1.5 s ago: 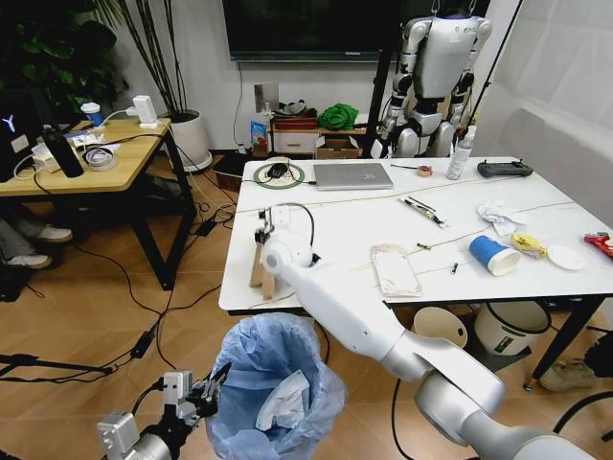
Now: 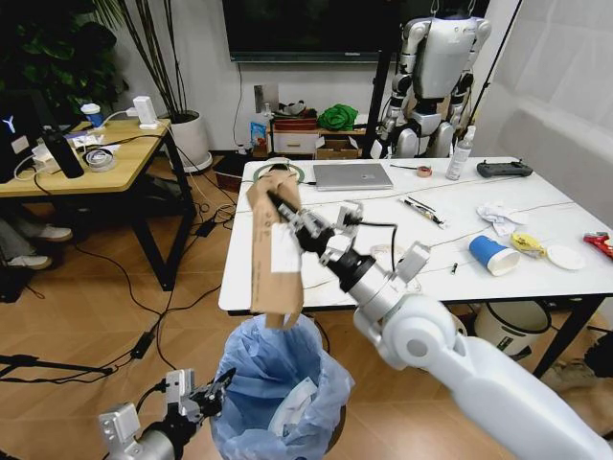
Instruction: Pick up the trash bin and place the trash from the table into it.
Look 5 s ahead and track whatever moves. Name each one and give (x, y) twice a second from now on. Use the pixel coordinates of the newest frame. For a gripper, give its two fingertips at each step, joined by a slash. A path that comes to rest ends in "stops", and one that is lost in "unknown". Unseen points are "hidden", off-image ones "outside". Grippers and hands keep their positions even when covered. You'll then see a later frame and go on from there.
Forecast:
trash bin with blue liner: (282, 391) (274, 389) (267, 387) (262, 385) (262, 382) (268, 384) (277, 386) (276, 385) stops
brown cardboard packaging: (276, 249) (263, 276) (251, 303) (242, 320) (249, 384) (246, 385) (255, 389) (253, 387) (252, 386) stops
robot's left gripper: (232, 372)/(232, 372) (224, 368)/(224, 368) (214, 363)/(214, 363) (213, 362)/(213, 362) (213, 363)/(213, 363) (217, 368)/(217, 368) (229, 370)/(230, 370) (223, 367)/(223, 367) stops
robot's right gripper: (274, 196)/(274, 196) (211, 243)/(211, 244) (233, 273)/(233, 273) (237, 273)/(231, 281) (246, 271)/(229, 298) (306, 223)/(282, 235) (455, 238)/(421, 239) (414, 264)/(381, 278) (423, 268)/(390, 283) (414, 269)/(383, 285) (421, 266)/(390, 283)

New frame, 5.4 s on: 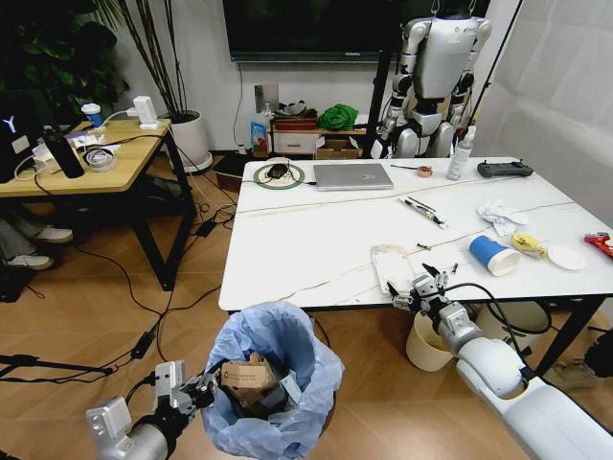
trash bin with blue liner: (272, 380) (271, 379) (270, 379) (281, 381) (292, 380) (298, 373) (293, 376) (284, 376) (278, 375) stops
brown cardboard packaging: (249, 382) (248, 380) (247, 379) (257, 381) (268, 378) (274, 370) (270, 373) (262, 373) (257, 373) stops
flat white plastic package: (396, 270) (396, 270) (397, 267) (387, 254) (368, 237) (311, 246) (270, 300) (267, 326) (269, 330) (282, 363) (287, 372)
robot's left gripper: (222, 362)/(222, 362) (221, 361)/(221, 361) (219, 360)/(220, 360) (224, 362)/(224, 362) (246, 358)/(246, 358) (251, 350)/(251, 350) (248, 353)/(248, 353) (238, 354)/(238, 354) (229, 352)/(229, 352) stops
robot's right gripper: (421, 267)/(391, 284) (415, 270)/(392, 282) (405, 275)/(399, 279) (401, 278)/(401, 278) (390, 242)/(390, 242) (326, 262)/(326, 262) (303, 312)/(303, 313) (304, 329)/(304, 330) (302, 336)/(302, 336) (304, 329)/(296, 353) (340, 262)/(324, 290)

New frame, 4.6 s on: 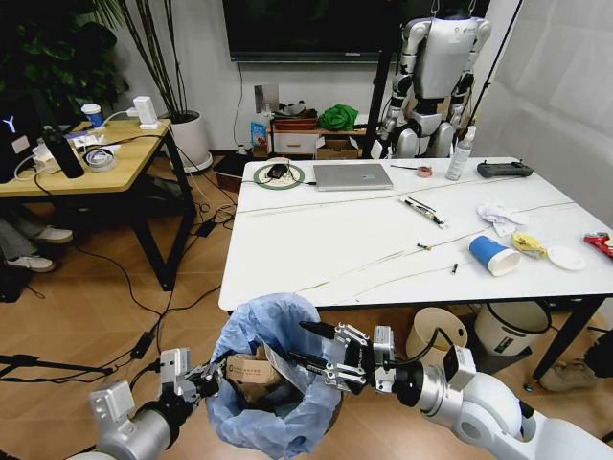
trash bin with blue liner: (275, 376) (278, 377) (282, 378) (285, 379) (289, 381) (289, 381) (289, 381) (289, 382) (289, 383) (286, 385) (270, 387)
brown cardboard packaging: (253, 376) (255, 376) (257, 377) (260, 378) (262, 379) (262, 380) (262, 380) (262, 381) (262, 382) (259, 385) (244, 389)
flat white plastic package: (285, 371) (288, 372) (291, 373) (293, 374) (295, 376) (295, 377) (295, 377) (295, 378) (295, 379) (293, 382) (277, 385)
small dark wrapper scrap: (454, 268) (454, 268) (454, 268) (454, 268) (452, 268) (436, 269) (417, 270) (397, 270) (378, 269) (362, 269) (363, 269)
small dark wrapper scrap: (423, 246) (423, 246) (423, 246) (423, 246) (422, 247) (407, 247) (388, 247) (370, 247) (353, 247) (338, 247) (339, 247)
blue paper cup: (494, 255) (494, 255) (494, 255) (494, 255) (493, 256) (476, 256) (457, 257) (437, 257) (418, 256) (402, 256) (403, 256)
robot's left gripper: (228, 354)/(228, 354) (231, 356)/(231, 355) (230, 352)/(230, 352) (237, 354)/(237, 354) (239, 356)/(239, 356) (238, 356)/(238, 356) (239, 356)/(239, 356) (239, 358)/(239, 358) (239, 360)/(240, 360) (236, 363)/(237, 363) (222, 371)/(223, 371)
robot's right gripper: (305, 328)/(297, 353) (372, 240)/(352, 264) (471, 234)/(436, 241) (485, 309)/(448, 314) (480, 321)/(445, 324) (479, 319)/(444, 323) (479, 317)/(444, 321) (479, 316)/(444, 319) (480, 314)/(445, 318) (462, 287)/(427, 292) (436, 245)/(402, 252)

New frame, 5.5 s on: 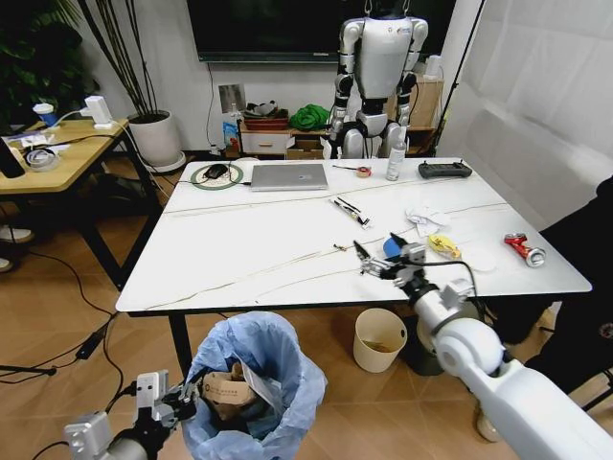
trash bin with blue liner: (254, 389) (252, 388) (251, 386) (251, 385) (251, 384) (251, 384) (254, 383) (259, 383) (264, 383) (268, 383) (270, 383)
brown cardboard packaging: (228, 393) (227, 392) (226, 390) (226, 388) (226, 388) (227, 388) (229, 387) (233, 387) (238, 388) (242, 388) (244, 388)
flat white plastic package: (262, 387) (260, 386) (259, 384) (259, 383) (259, 383) (260, 382) (263, 382) (268, 383) (272, 383) (275, 383) (277, 383)
small dark wrapper scrap: (364, 269) (364, 269) (364, 269) (364, 269) (364, 269) (363, 269) (349, 256) (330, 239) hidden hidden hidden
robot's left gripper: (203, 371)/(204, 371) (202, 370)/(202, 369) (201, 369)/(201, 369) (201, 367)/(201, 367) (201, 366)/(201, 366) (201, 366)/(201, 366) (205, 365)/(205, 365) (210, 361)/(210, 361) (219, 361)/(220, 361) stops
robot's right gripper: (388, 236)/(358, 243) (380, 262)/(350, 271) (371, 267)/(340, 271) (379, 268)/(348, 270) (374, 271)/(353, 272) (368, 273)/(363, 274) (361, 268)/(361, 268) (306, 260)/(306, 261) (268, 337)/(268, 338) (288, 333)/(285, 347) (311, 256)/(293, 280)

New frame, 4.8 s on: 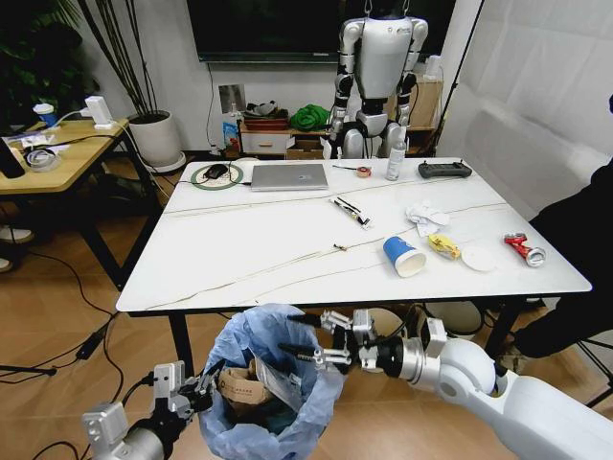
small dark wrapper scrap: (340, 247) hidden hidden hidden (340, 247) (340, 247) (340, 247) (340, 247) (339, 246) (328, 233) (295, 242)
robot's right gripper: (294, 312)/(286, 339) (343, 226)/(313, 236) (335, 225)/(305, 232) (350, 238)/(323, 244) (343, 241)/(319, 247) (352, 243)/(328, 249) (352, 245)/(329, 251) (347, 247)/(334, 250) (341, 250)/(341, 250) (334, 230)/(334, 230) (286, 236)/(286, 236)

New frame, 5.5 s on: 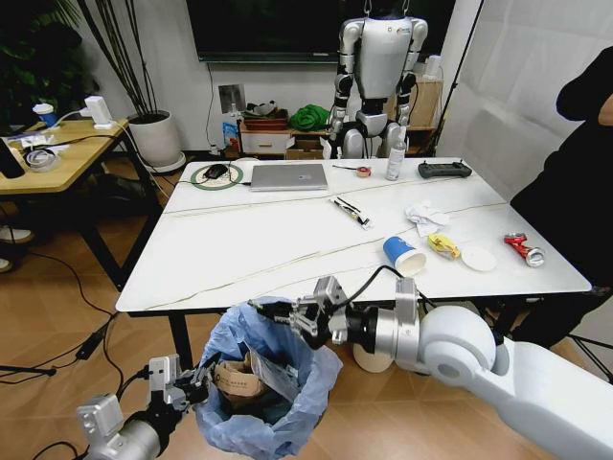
blue paper cup: (404, 256) (404, 256) (404, 256) (404, 256) (404, 256) (404, 256) (405, 255) (404, 255) (401, 238) (370, 260) (331, 293)
robot's right gripper: (265, 314)/(265, 314) (281, 324)/(280, 327) (296, 295)/(285, 313) (394, 224)/(365, 229) (428, 259)/(396, 256) (415, 261)/(386, 257) (406, 258)/(387, 256) (397, 257)/(393, 256) (394, 246)/(394, 246) (337, 255)/(337, 255) (312, 327)/(312, 328)

